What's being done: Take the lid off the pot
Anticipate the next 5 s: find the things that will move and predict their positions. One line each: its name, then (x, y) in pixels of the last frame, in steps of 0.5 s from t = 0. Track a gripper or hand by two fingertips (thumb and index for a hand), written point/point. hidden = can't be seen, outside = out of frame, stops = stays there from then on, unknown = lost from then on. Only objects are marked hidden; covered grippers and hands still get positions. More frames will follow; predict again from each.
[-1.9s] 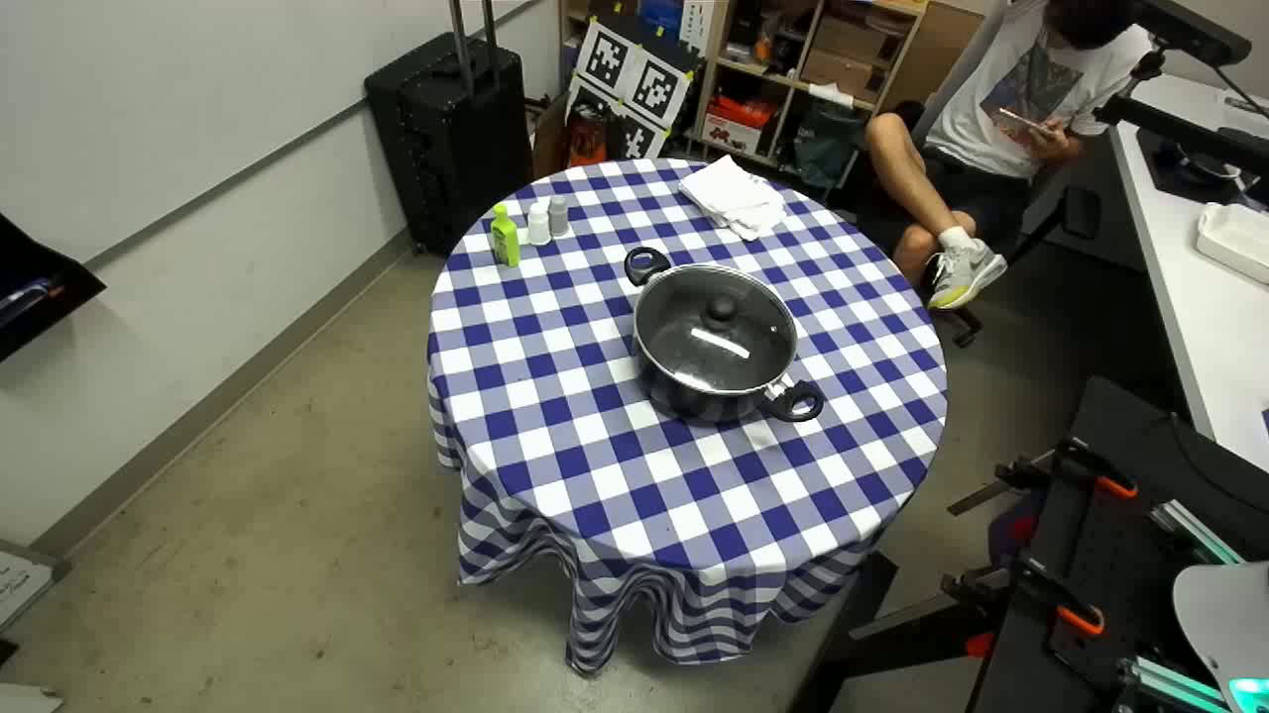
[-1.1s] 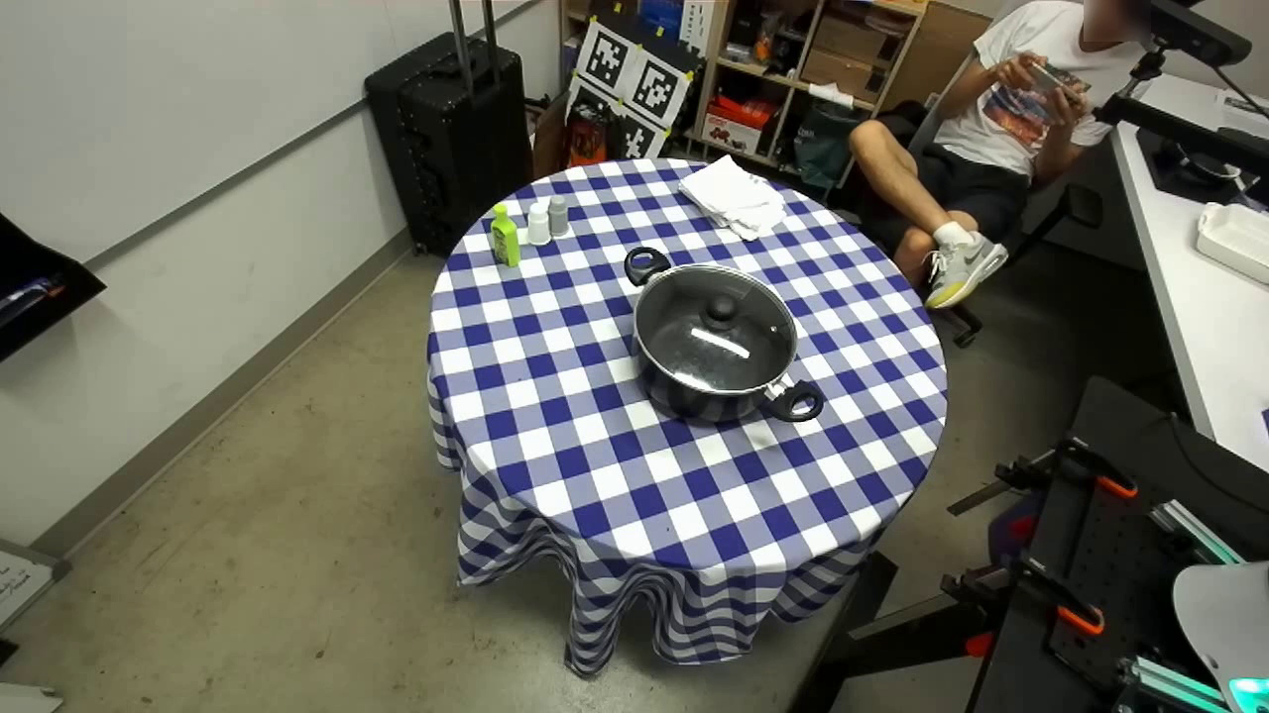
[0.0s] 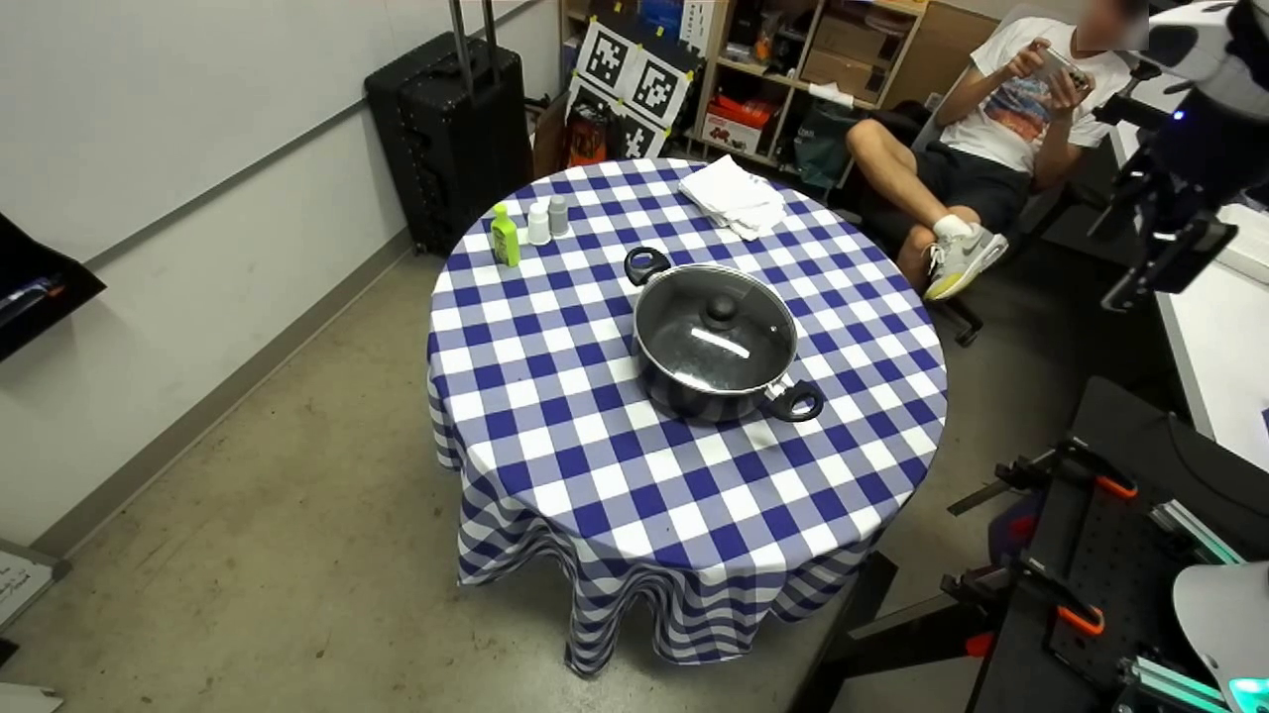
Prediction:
gripper: (1101, 240)/(1114, 303) (959, 221)/(960, 270) (831, 252)/(823, 290) (772, 283)/(761, 318) (745, 274)/(732, 309) (738, 285)/(724, 323) (736, 288)/(719, 327) stops

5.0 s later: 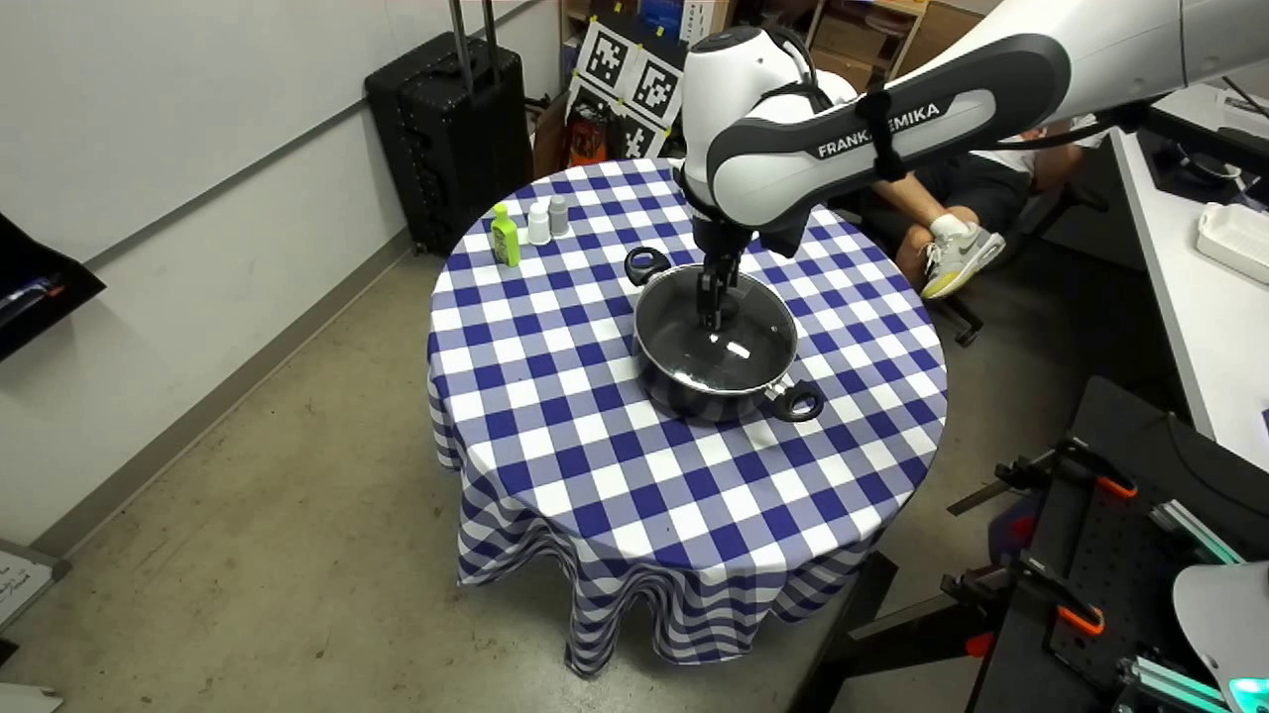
glass lid with black knob: (714, 327) (715, 327) (715, 327) (721, 321) (764, 289) (841, 259) (890, 256) (890, 278) (866, 302) (857, 306) (847, 309)
hand on the left: outside outside outside outside outside (1134, 44)/(1138, 30) outside outside outside outside (1037, 51)/(1047, 42)
gripper: (729, 285)/(712, 324) (733, 290)/(717, 328) (730, 300)/(721, 321) (734, 298)/(726, 319) (776, 249)/(766, 272) (869, 227)/(858, 248) (931, 225)/(918, 241) (911, 260)/(899, 273) (878, 283)/(865, 296) (863, 287)/(850, 299) (864, 291)/(850, 302)

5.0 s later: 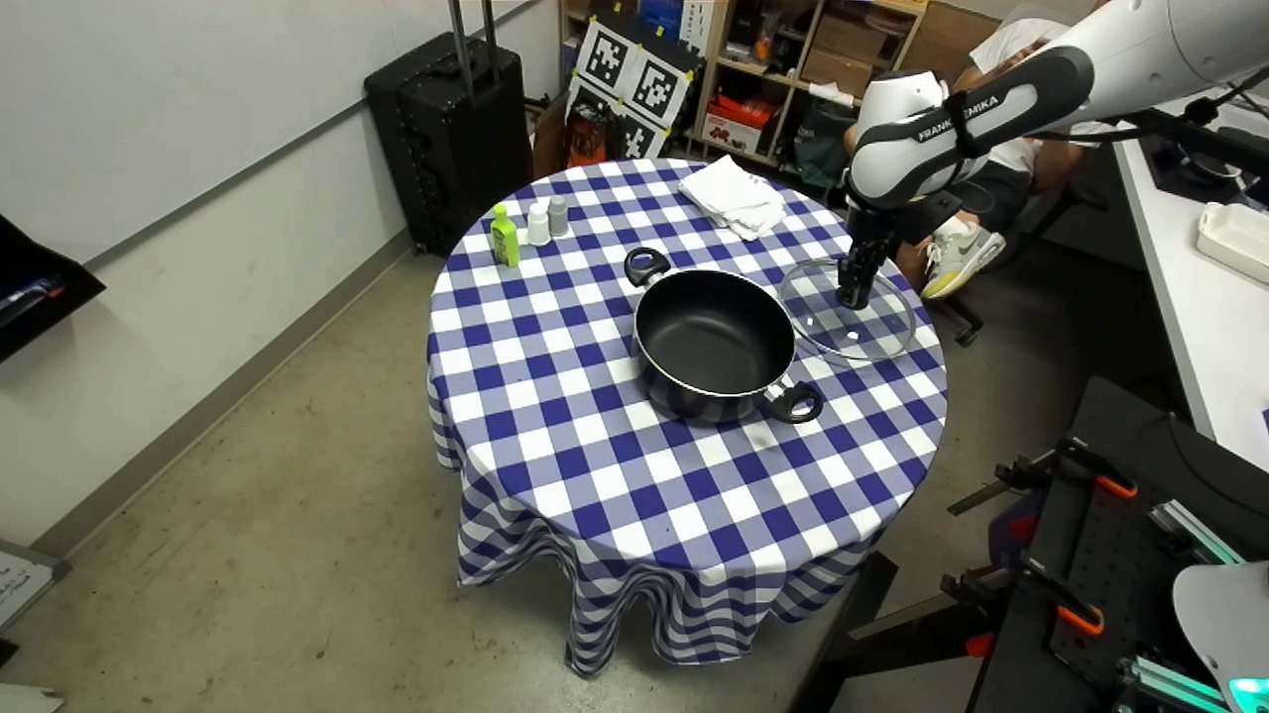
gripper: (864, 291)/(850, 302) (864, 295)/(848, 306) (868, 289)/(843, 306) (888, 281)/(853, 300) (904, 263)/(873, 289) (933, 232)/(908, 269) (970, 146)/(949, 190) (940, 132)/(922, 183) (917, 144)/(901, 197) stops

